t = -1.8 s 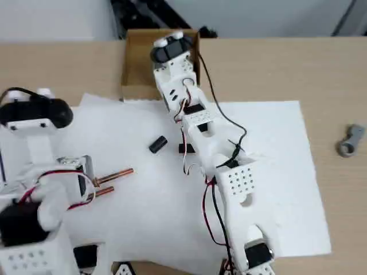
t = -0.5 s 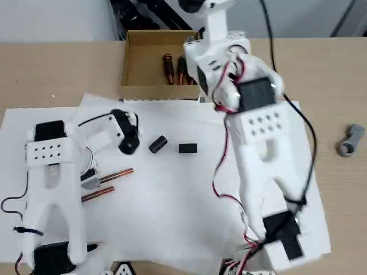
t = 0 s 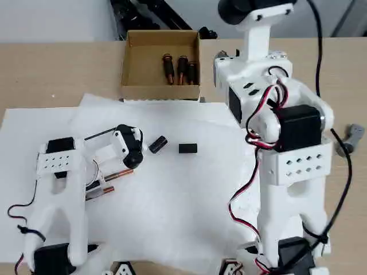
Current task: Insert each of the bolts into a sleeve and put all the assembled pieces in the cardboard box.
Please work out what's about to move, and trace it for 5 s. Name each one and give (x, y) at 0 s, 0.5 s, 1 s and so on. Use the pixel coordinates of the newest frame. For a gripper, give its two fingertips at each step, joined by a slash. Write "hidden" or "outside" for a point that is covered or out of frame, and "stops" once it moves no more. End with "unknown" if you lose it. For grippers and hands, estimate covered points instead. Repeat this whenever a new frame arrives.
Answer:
copper bolt: (114, 176) (114, 177) (115, 174) (101, 163) (96, 153) (110, 149) (126, 149) (126, 149) (126, 149) (130, 147) (132, 146)
copper bolt: (95, 195) (95, 195) (95, 191) (91, 171) stops
left gripper: (87, 181)/(95, 196) (90, 180)/(98, 198) (92, 176)/(100, 194) (89, 157)/(91, 172) (87, 148)/(87, 162) (103, 144)/(104, 158) (104, 136)/(107, 151) (108, 137)/(118, 151) (134, 135)/(144, 147) (129, 138)/(142, 154) (125, 141)/(137, 156)
right gripper: (220, 53)/(235, 53) (220, 54)/(235, 53) (209, 56)/(224, 54) (210, 56)/(225, 54) (210, 64)/(225, 62) (210, 63)/(225, 62) (210, 63)/(225, 62) (212, 84)/(227, 82) (241, 96)/(256, 96) stops

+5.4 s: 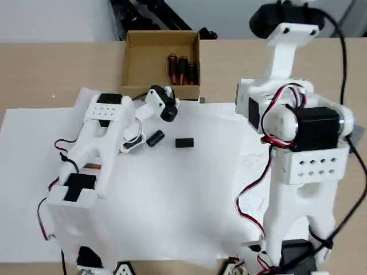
copper bolt: hidden (114, 147) (110, 141) (107, 137) hidden (73, 180) stops
black sleeve: (185, 143) (179, 140) (179, 140) (179, 140) (179, 140) hidden hidden hidden hidden (176, 137) hidden
white paper sheet: (148, 179) (143, 178) (143, 178) (143, 178) (143, 178) (143, 178) (143, 177) (142, 176) stops
left gripper: (122, 142)/(129, 151) (117, 139)/(124, 147) (111, 132)/(118, 139) (92, 140)/(101, 145) (69, 163)/(80, 165) (68, 171)/(79, 172) stops
right gripper: (242, 95)/(257, 95) (243, 95)/(258, 95) (226, 111)/(240, 112) (200, 126)/(214, 129) (164, 132)/(178, 139) (145, 130)/(160, 140) (142, 131)/(157, 143) (143, 131)/(156, 141) (144, 131)/(154, 140) (144, 129)/(154, 136) (143, 118)/(155, 119)

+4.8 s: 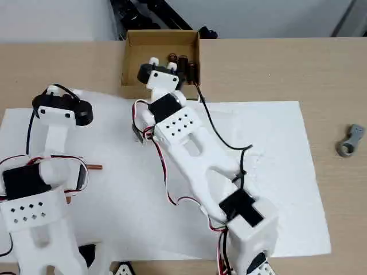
copper bolt: (72, 182) (70, 177) (82, 148) (94, 119) (112, 87) (142, 74) (172, 80) (176, 80) (166, 78) (169, 78) (178, 82)
black sleeve: hidden (145, 96) (168, 97) (190, 99) (182, 115) (183, 117) (182, 121) stops
left gripper: (67, 172)/(77, 173) (65, 167)/(76, 168) (77, 142)/(88, 142) (88, 117)/(101, 117) (105, 84)/(120, 84) (134, 73)/(151, 71) (164, 78)/(182, 78) (168, 78)/(185, 80) (159, 76)/(175, 77) (161, 76)/(178, 77) (170, 81)/(187, 82)
right gripper: (145, 127)/(155, 131) (141, 105)/(154, 101) (162, 106)/(175, 102) (183, 107)/(197, 103) (176, 123)/(189, 119) (176, 125)/(189, 120) (175, 129)/(189, 124) stops

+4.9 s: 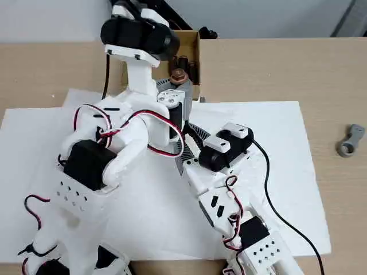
copper bolt: (178, 82) (176, 82) (179, 91) (181, 104) (181, 101) (169, 70) (166, 68) (165, 72) (165, 76) stops
copper bolt: hidden hidden (82, 166) (82, 166) hidden (82, 166) (82, 166) (82, 166) (82, 166) (83, 160) (85, 154)
black sleeve: (182, 121) (182, 121) hidden hidden (180, 105) (168, 69) (165, 65) (163, 69) (162, 73) stops
left gripper: (171, 81)/(188, 82) (169, 80)/(185, 81) (171, 89)/(187, 91) (165, 95)/(197, 98) (133, 86)/(170, 84) (66, 98)/(94, 93) (58, 120)/(82, 119) (65, 145)/(85, 150) (58, 154)/(68, 170) (66, 170)/(76, 169) (65, 171)/(74, 166)
right gripper: (175, 129)/(189, 124) (175, 129)/(189, 124) (174, 129)/(188, 124) (175, 128)/(189, 122) (173, 113)/(187, 107) (162, 77)/(175, 73) (159, 72)/(171, 67) (158, 74)/(170, 69) (158, 69)/(173, 67) (161, 66)/(179, 66) (163, 72)/(181, 71)

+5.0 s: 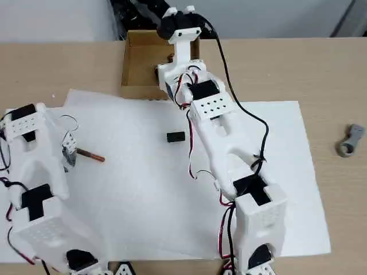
copper bolt: (85, 154) (85, 154) (85, 154) (85, 154) (84, 156) (76, 142) (58, 138) (34, 144) (34, 144) (33, 144) (35, 147)
left gripper: (65, 171)/(74, 166) (58, 155)/(72, 152) (64, 158)/(76, 147) (70, 161)/(81, 149) (73, 160)/(81, 151) (65, 137)/(73, 131) (48, 131)/(56, 125) (26, 140)/(34, 134) (25, 140)/(34, 134) (25, 140)/(33, 134) (27, 143)/(35, 136)
right gripper: (163, 72)/(181, 71) (157, 84)/(174, 79) (157, 84)/(174, 79) (157, 84)/(174, 79) (160, 92)/(177, 88) (168, 116)/(184, 111) (174, 136)/(185, 124) (170, 129)/(178, 115) (172, 138)/(177, 122) (173, 144)/(176, 128) (171, 144)/(174, 129)

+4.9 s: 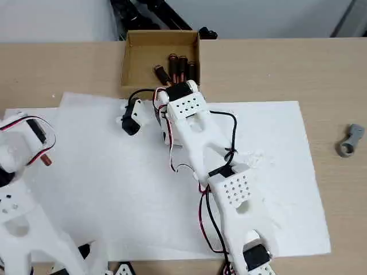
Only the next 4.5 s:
black sleeve: (172, 136) (168, 142) (163, 144) (161, 146) stops
white paper sheet: (138, 175) (130, 181) stops
right gripper: (171, 144)/(174, 128) (170, 146)/(173, 134) (165, 138)/(169, 126) (157, 135)/(166, 127) (148, 140)/(166, 140) (151, 142)/(174, 144) (151, 140)/(174, 136) (152, 144)/(173, 137) (153, 147)/(173, 139) (154, 147)/(174, 137)

